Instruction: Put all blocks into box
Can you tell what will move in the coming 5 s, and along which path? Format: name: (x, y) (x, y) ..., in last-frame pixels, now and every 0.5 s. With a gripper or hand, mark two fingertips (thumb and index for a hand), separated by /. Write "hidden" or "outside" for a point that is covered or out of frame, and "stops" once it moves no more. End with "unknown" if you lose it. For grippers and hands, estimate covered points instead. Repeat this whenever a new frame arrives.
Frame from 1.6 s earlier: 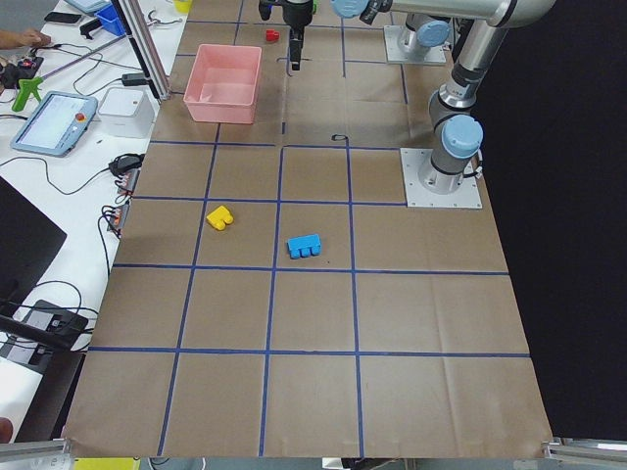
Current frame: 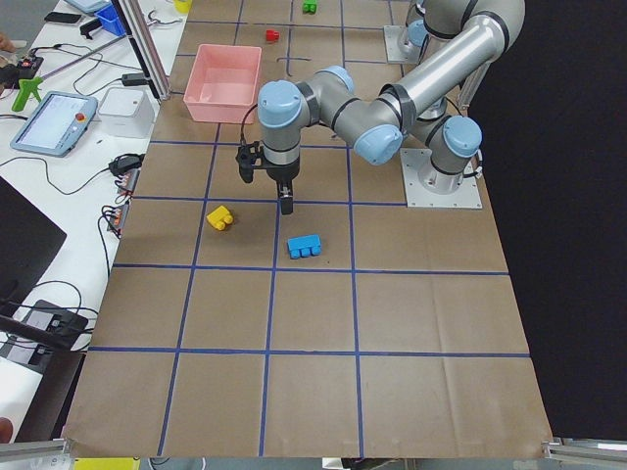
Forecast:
blue block: (304, 246) (304, 246) (304, 246) (304, 246) (304, 246) (304, 246) (302, 244) (287, 223) (272, 201) (245, 132) (226, 85)
robot's left gripper: (287, 222)/(284, 194) (293, 242)/(290, 216) (300, 258)/(296, 233) (299, 259)/(294, 234) (301, 258)/(296, 232) (301, 256)/(297, 235) (301, 256)/(297, 239) (289, 246)/(287, 229) (263, 203)/(261, 185) (237, 143)/(237, 126) (217, 78)/(221, 65)
robot's right gripper: outside outside outside outside (309, 3)/outside (310, 7)/outside (310, 9)/outside (310, 10)/(310, 1) (311, 9)/(311, 3) outside outside

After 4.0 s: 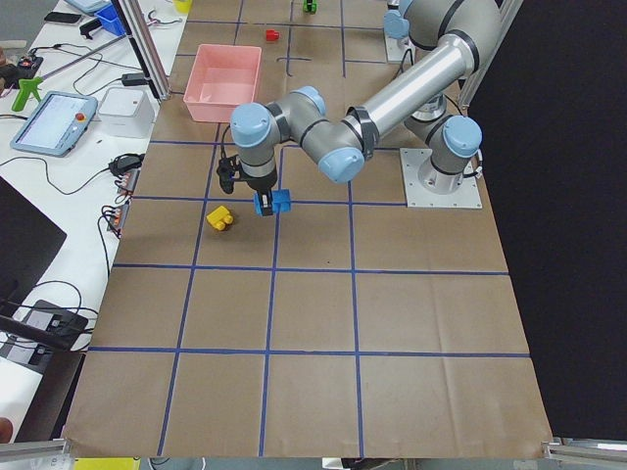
blue block: (272, 202) (246, 133) (226, 85) (227, 91) (227, 97) (227, 98) (227, 98) (227, 98) hidden hidden (227, 98)
green block: (310, 7) hidden hidden hidden hidden hidden hidden hidden hidden hidden (226, 84)
robot's left gripper: (263, 204)/(261, 185) (237, 144)/(238, 127) (217, 79)/(222, 65) (214, 81)/(219, 70) (216, 85)/(221, 71) (212, 70)/(217, 51) (208, 90)/(210, 69) (204, 144)/(203, 119) (207, 183)/(195, 160) (220, 194)/(200, 177) (219, 211)/(198, 195)
robot's right gripper: (311, 9)/(311, 3) outside outside outside outside (250, 7)/(246, 2) (240, 35)/(237, 32) (226, 56)/(222, 53) (225, 54)/(219, 49) (233, 30)/(228, 24) outside

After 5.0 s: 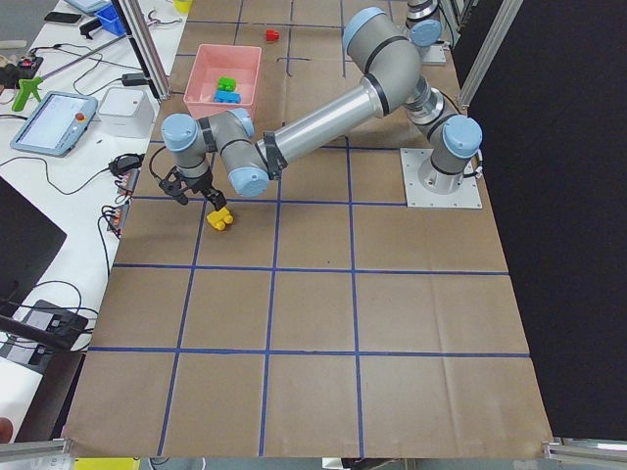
yellow block: (219, 217) (219, 217) (219, 217) (219, 217) (219, 217) (219, 217) (214, 211) (208, 198) (202, 171) (204, 136) (206, 101)
red block: (272, 35) (272, 35) (272, 35) (272, 35) (272, 35) (270, 34) (252, 27) (235, 37) (223, 63) (218, 77) (214, 90)
robot's left gripper: (219, 212)/(199, 196) (226, 219)/(207, 205) (232, 222)/(213, 208) (232, 222)/(214, 209) (231, 221)/(217, 211) (231, 221)/(218, 211) (228, 219)/(215, 209) (221, 201)/(208, 190) (213, 179)/(202, 166) (206, 150)/(201, 135) (209, 109)/(209, 95)
robot's right gripper: outside (266, 18)/(265, 6) (275, 35)/(275, 23) (274, 39)/(275, 28) (273, 40)/(274, 33) (267, 28)/(267, 23) (250, 13)/(251, 9) (235, 45)/(237, 43) (221, 63)/(225, 61) (219, 54)/(225, 50) (240, 17)/(242, 10)

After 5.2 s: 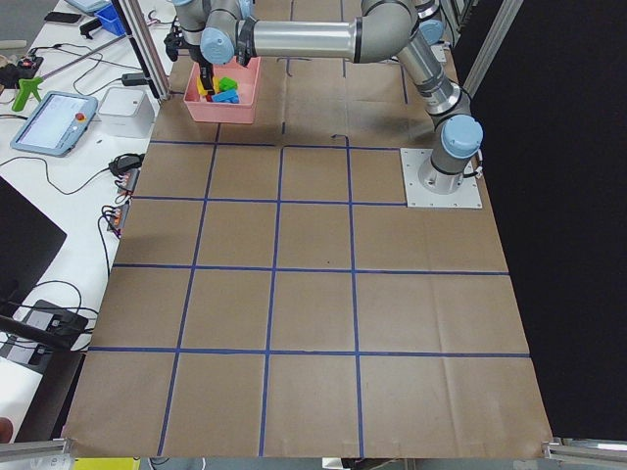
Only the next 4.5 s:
human hand: outside outside outside outside outside (1, 53)/(4, 46) (18, 48)/(23, 43) (39, 42)/(48, 39) (45, 41)/(54, 38) (45, 41)/(54, 38)
robot's left gripper: (213, 94)/(213, 81) (221, 86)/(221, 74) (220, 83)/(220, 69) (215, 72)/(214, 54) (227, 72)/(229, 55) (273, 72)/(275, 53) (288, 72)/(290, 53) (290, 69)/(293, 50) stops
robot's right gripper: (254, 5)/outside outside (310, 6)/outside (311, 5)/outside (312, 2)/outside (310, 0)/outside outside outside stops

